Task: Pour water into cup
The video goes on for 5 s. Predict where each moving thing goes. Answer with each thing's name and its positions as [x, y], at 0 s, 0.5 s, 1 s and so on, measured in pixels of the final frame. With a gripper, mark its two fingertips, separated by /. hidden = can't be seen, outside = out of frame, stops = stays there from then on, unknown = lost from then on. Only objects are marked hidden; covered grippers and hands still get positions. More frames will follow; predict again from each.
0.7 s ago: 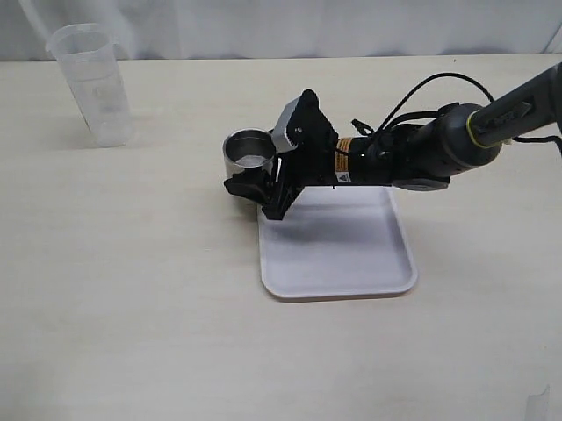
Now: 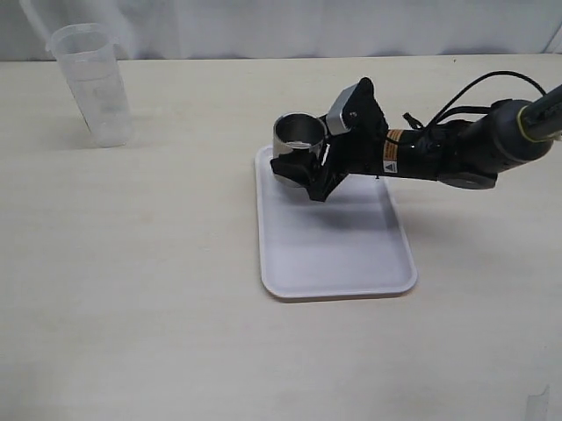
stainless steel cup: [298, 150] [317, 170] [320, 179] stops
robot's right gripper: [271, 161]/[294, 128] [297, 179]/[320, 146] [294, 191]/[315, 157] [291, 196]/[319, 153] [291, 181]/[324, 137] [319, 35]/[334, 21] outside outside outside outside outside

